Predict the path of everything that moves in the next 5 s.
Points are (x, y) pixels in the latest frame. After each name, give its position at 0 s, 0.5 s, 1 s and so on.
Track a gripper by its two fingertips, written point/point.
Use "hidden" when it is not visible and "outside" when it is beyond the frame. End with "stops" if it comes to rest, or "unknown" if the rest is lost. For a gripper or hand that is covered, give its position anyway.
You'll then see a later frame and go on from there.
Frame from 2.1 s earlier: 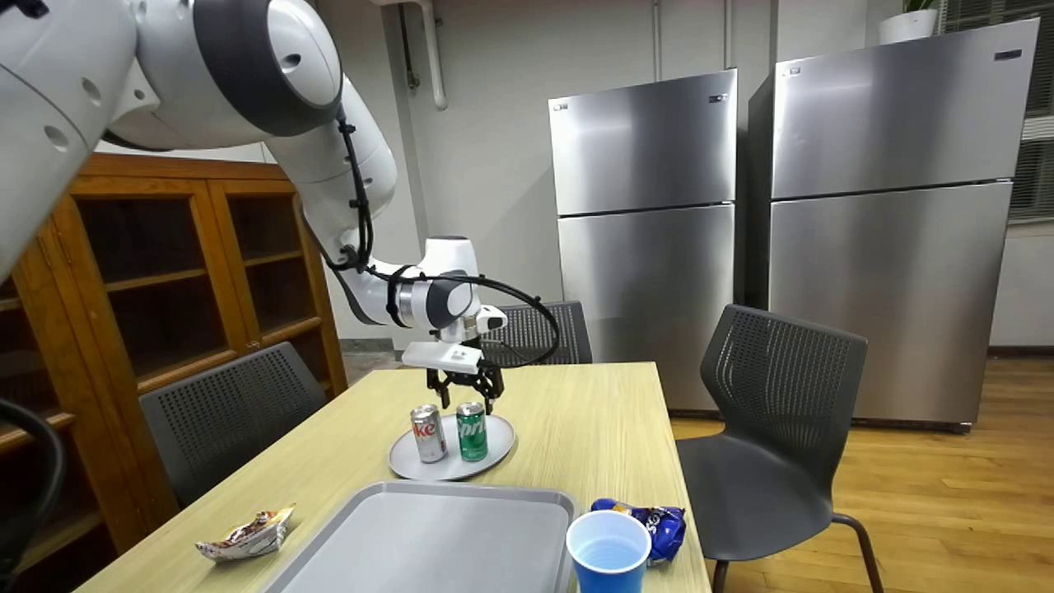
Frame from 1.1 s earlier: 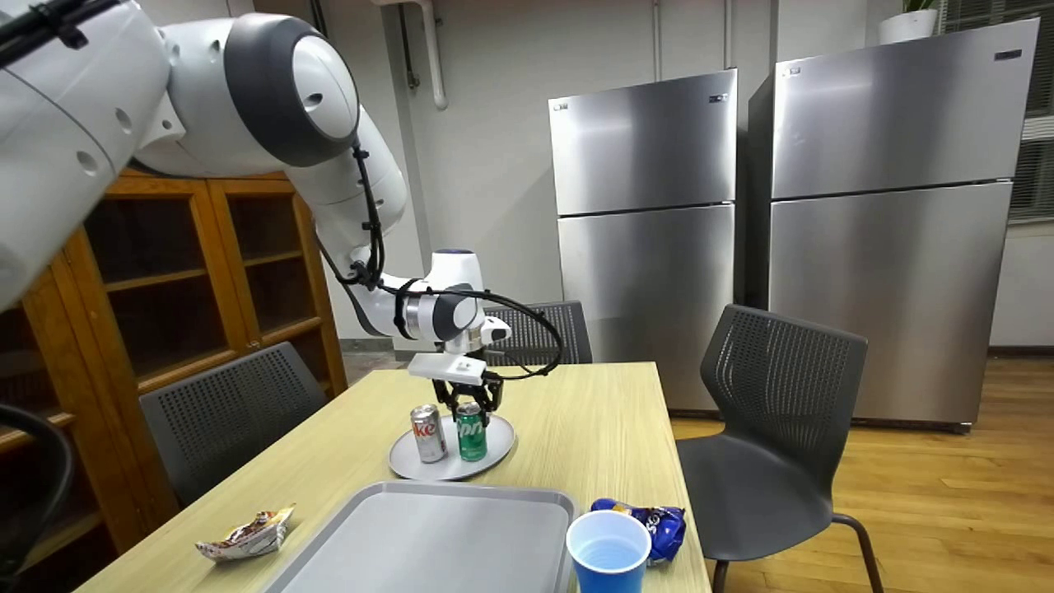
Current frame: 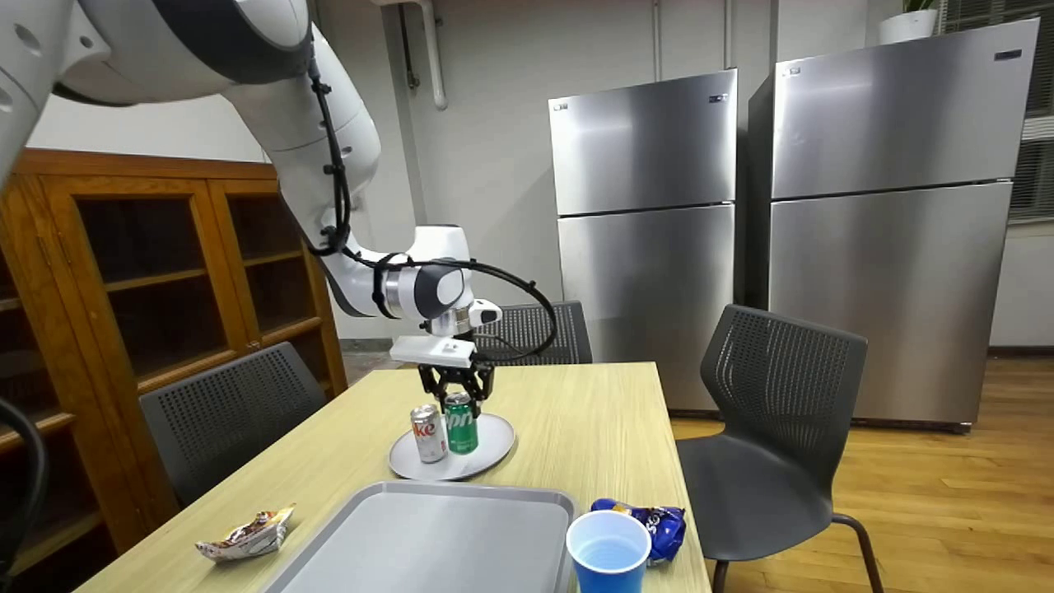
green Sprite can: (461, 423) (457, 441) (455, 464) (470, 490) (476, 503) (480, 512) (482, 525) stops
gripper: (475, 415)/(446, 413) (473, 432)/(442, 429) (472, 455)/(439, 450) (490, 481)/(456, 474) (492, 493)/(460, 484) (496, 501)/(464, 492) (498, 514)/(466, 503) (499, 517)/(460, 505) (485, 481)/(437, 473) (462, 444)/(412, 443) (453, 443)/(403, 443)

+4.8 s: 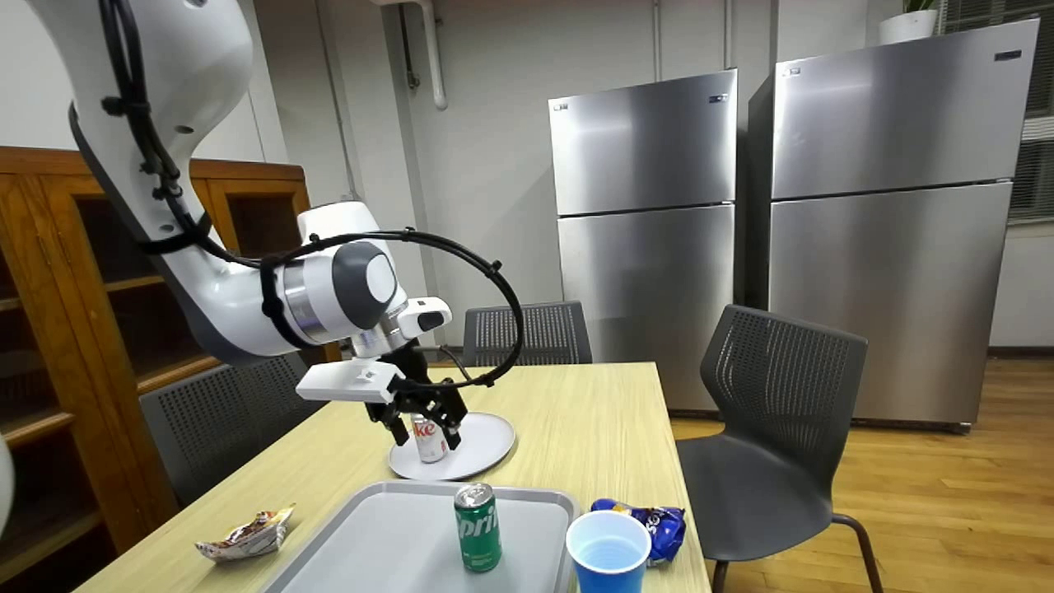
gripper: (453, 443)/(403, 443) (453, 444)/(403, 443) (454, 435)/(405, 435) (447, 409)/(399, 412) (452, 392)/(407, 396) (448, 391)/(404, 396) (440, 390)/(397, 396) (446, 394)/(403, 400) (449, 397)/(407, 402) (447, 399)/(405, 404) (447, 405)/(405, 410)

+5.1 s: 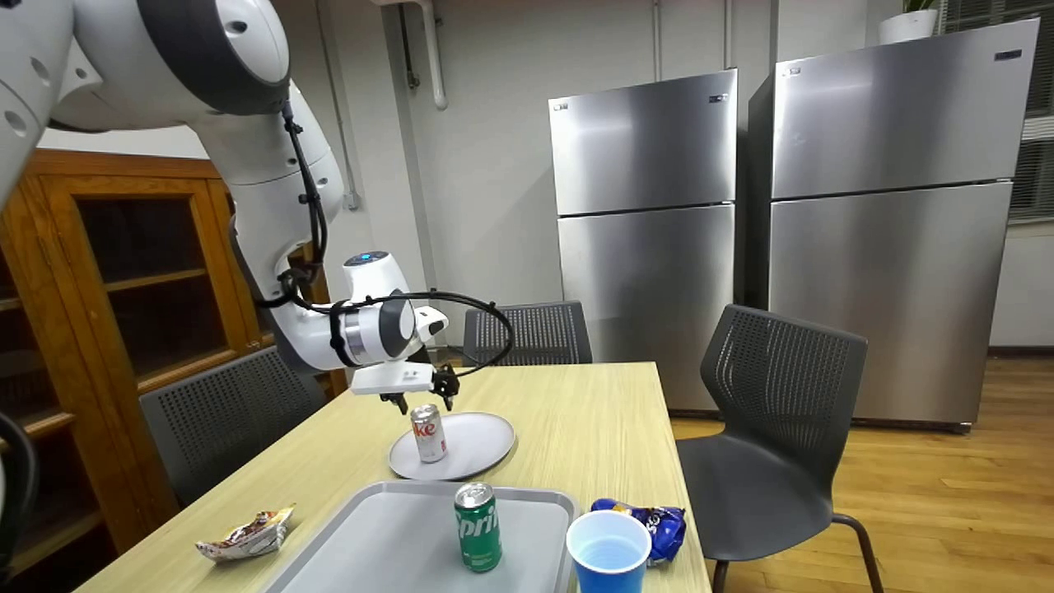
silver Diet Coke can: (428, 433) (428, 433) (428, 433) (428, 433) (429, 433) (431, 429) (440, 410) (441, 404) (435, 410) (420, 424) (405, 439)
gripper: (447, 406)/(406, 412) (448, 413)/(406, 419) (448, 416)/(407, 421) (447, 417)/(406, 422) (441, 421)/(413, 424) (444, 418)/(416, 421) (451, 398)/(424, 402) (453, 391)/(425, 395) (446, 397)/(417, 400) (424, 413)/(392, 417) (421, 421)/(387, 426)

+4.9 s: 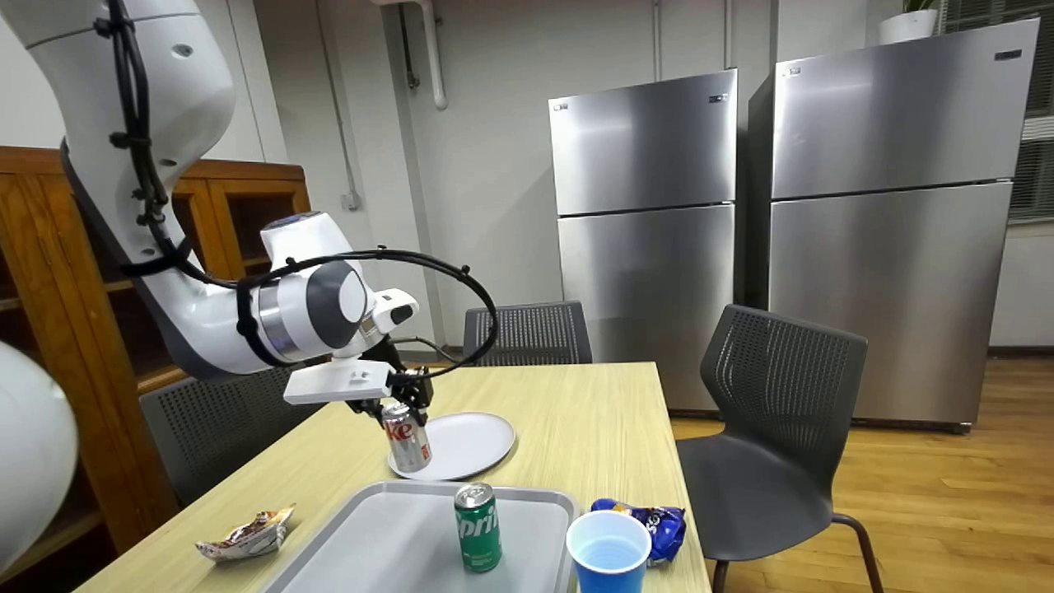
silver Diet Coke can: (407, 437) (396, 454) (389, 464) (385, 470) (382, 476) (384, 494) (392, 512) (397, 517) stops
gripper: (421, 420)/(387, 425) (413, 436)/(377, 440) (405, 445)/(369, 451) (400, 451)/(362, 459) (400, 453)/(362, 460) (401, 474)/(362, 480) (409, 491)/(371, 496) (414, 498)/(376, 502) (417, 500)/(378, 505) (423, 494)/(368, 502) (424, 463)/(367, 474)

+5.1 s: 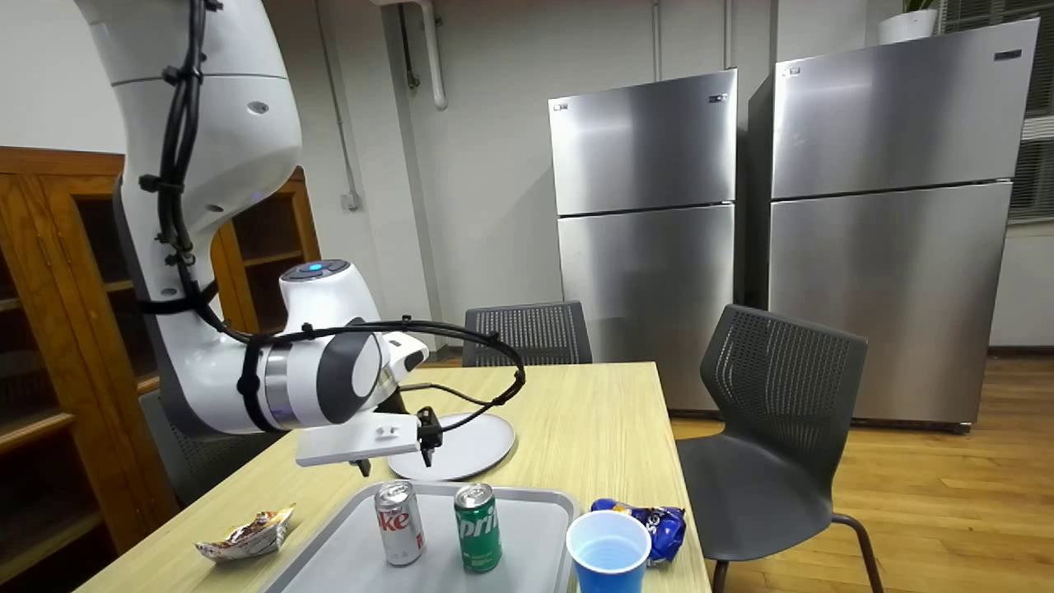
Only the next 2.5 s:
gripper: (424, 459)/(367, 471) (438, 435)/(382, 447) (457, 415)/(402, 423) (462, 407)/(407, 414) stops

